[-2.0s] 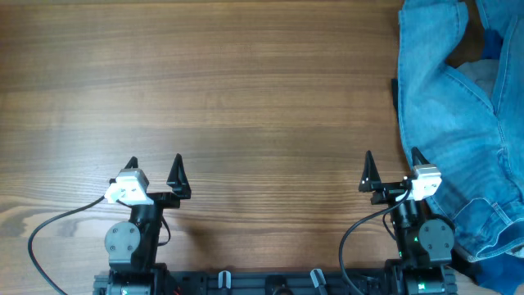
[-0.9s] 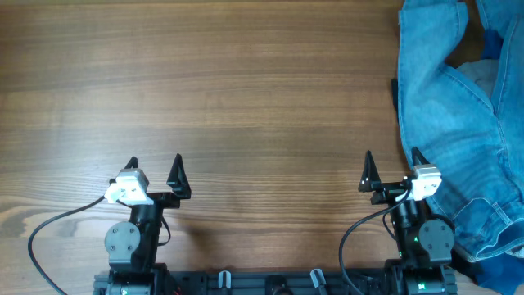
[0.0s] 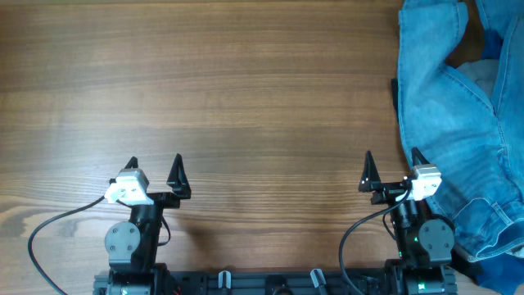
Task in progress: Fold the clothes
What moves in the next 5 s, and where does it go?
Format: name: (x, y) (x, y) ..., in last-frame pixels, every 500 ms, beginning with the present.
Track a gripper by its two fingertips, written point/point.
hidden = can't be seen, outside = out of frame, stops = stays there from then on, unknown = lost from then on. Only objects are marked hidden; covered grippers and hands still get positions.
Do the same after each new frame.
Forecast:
light blue jeans: (470, 127) (470, 127) (470, 127) (470, 127) (470, 127) (470, 127) (470, 127) (470, 127) (469, 128) (458, 117) (409, 93)
robot's left gripper: (136, 158)/(177, 155) (136, 158)/(177, 155) (136, 158)/(177, 155) (136, 158)/(177, 155) (136, 155)/(177, 153) (144, 146)/(184, 140) stops
robot's right gripper: (369, 153)/(412, 149) (369, 153)/(412, 149) (369, 153)/(412, 149) (369, 152)/(412, 149) (372, 145)/(416, 142) (370, 126)/(413, 129) (367, 139)/(407, 146) (396, 158)/(423, 167) (419, 165)/(419, 165) (424, 98)/(424, 99) (375, 44)/(376, 44)

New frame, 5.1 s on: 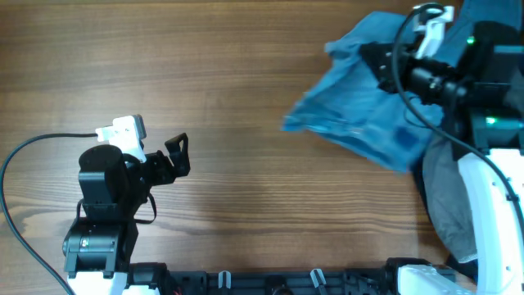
light blue jeans: (397, 88) (362, 92) (344, 88) (344, 88) (344, 88) (344, 88) (344, 88) (344, 88) (325, 87) (237, 88) (231, 86)
robot's left gripper: (143, 143)/(184, 136) (143, 143)/(184, 136) (143, 143)/(184, 136) (150, 139)/(185, 125) (191, 136)/(221, 128) (221, 128)/(252, 138) (213, 130)/(245, 138) (219, 125)/(237, 130) (205, 115)/(205, 115) (83, 77)/(97, 73) (132, 135)/(160, 114)
robot's right gripper: (358, 48)/(359, 48) (267, 88)/(267, 88) (251, 72)/(286, 67) (334, 93)/(375, 101) (359, 114)/(401, 124) (359, 116)/(402, 125) (359, 116)/(402, 126) (359, 116)/(402, 126) (359, 116)/(402, 126) (360, 116)/(402, 126) (356, 114)/(398, 123)

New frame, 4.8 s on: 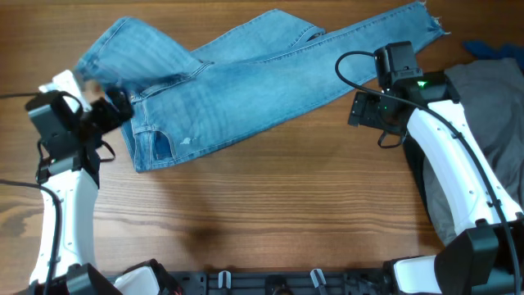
light blue jeans: (231, 86) (231, 86) (231, 86) (218, 99) (188, 120) (188, 121) (188, 121) (189, 121) (190, 119) (191, 118) (200, 112)
robot's left gripper: (96, 111)/(129, 93) (159, 171)/(185, 145) (160, 182)/(174, 152) (129, 185)/(129, 185) (70, 197)/(70, 196) (73, 200)/(73, 200) (74, 201)/(74, 201) (76, 203)/(76, 203) (76, 204)/(76, 204) (77, 205)/(77, 205) (68, 197)/(68, 197)
robot's right gripper: (359, 115)/(401, 125) (355, 112)/(396, 122) (355, 113)/(396, 123) (355, 114)/(396, 124) (318, 81)/(355, 86) (269, 61)/(297, 61) (258, 68)/(282, 75) (247, 50)/(270, 62) (248, 39)/(266, 52) (265, 43)/(266, 43) (365, 22)/(365, 22)

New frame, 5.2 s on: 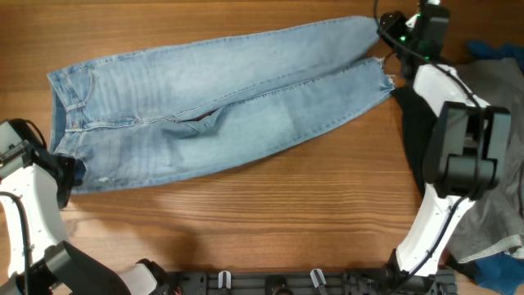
light blue jeans: (209, 107) (206, 102) (202, 108) (202, 108) (202, 108) (202, 108) (202, 108) (204, 111) (207, 117) (210, 121) (210, 121)
robot's left gripper: (62, 188)/(62, 188) (36, 159)/(36, 158) (55, 168)/(55, 168) stops
robot's right gripper: (381, 16)/(393, 28) (385, 62)/(414, 85) (373, 111)/(403, 135) (372, 118)/(393, 135) (367, 114)/(380, 127) (366, 113)/(375, 122) (370, 116)/(370, 117) (372, 145)/(373, 145) (400, 183)/(401, 184) (375, 99)/(392, 113) (363, 66)/(379, 80)

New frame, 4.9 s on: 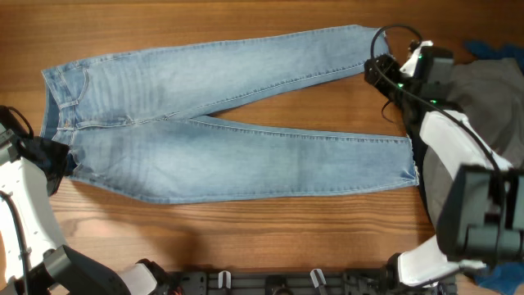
light blue jeans: (210, 121) (210, 121) (210, 121) (210, 121) (210, 121) (210, 121) (210, 121) (209, 127) (209, 134) (210, 139) (211, 143)
robot's left gripper: (57, 169)/(57, 169) (57, 169)/(57, 169) (57, 169)/(57, 169) (58, 170)/(58, 170) (58, 170)/(58, 170) (51, 175)/(51, 174) (51, 175)/(51, 175) (51, 176)/(52, 175) (31, 175)/(32, 175) (30, 168)/(30, 168) (38, 166)/(38, 166)
robot's right gripper: (367, 63)/(383, 77) (361, 67)/(373, 80) (371, 59)/(381, 70) (372, 62)/(380, 73) (375, 65)/(375, 65) (367, 83)/(367, 83) (366, 64)/(375, 75) (370, 67)/(371, 67) (379, 109)/(380, 109) (384, 133)/(385, 134) (375, 126)/(408, 147)

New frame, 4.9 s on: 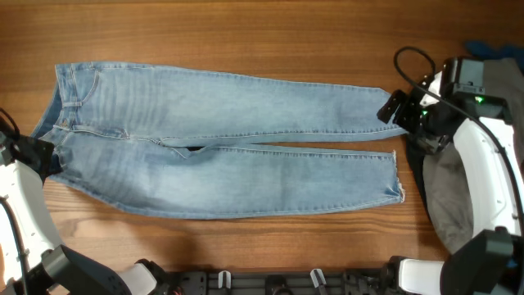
light blue jeans: (211, 143) (211, 143) (211, 143) (211, 144) (211, 144) (215, 145) (220, 146) (228, 144) (214, 140) (205, 137) (202, 135)
robot's left gripper: (37, 166)/(37, 166) (40, 165)/(40, 165) (41, 164)/(41, 164) (41, 164)/(41, 164) (43, 166)/(43, 166) (43, 167)/(43, 167) (28, 167)/(28, 167) (4, 162)/(4, 161) (18, 156)/(18, 156) (25, 136)/(25, 136) (33, 127)/(33, 127)
robot's right gripper: (378, 116)/(410, 137) (364, 180)/(393, 207) (367, 201)/(375, 214) (371, 200)/(374, 206) (373, 203)/(373, 203) (396, 171)/(396, 171) (409, 177)/(410, 178) (428, 155)/(429, 155) (414, 138)/(414, 139) (395, 113)/(396, 114) (389, 105)/(390, 105)

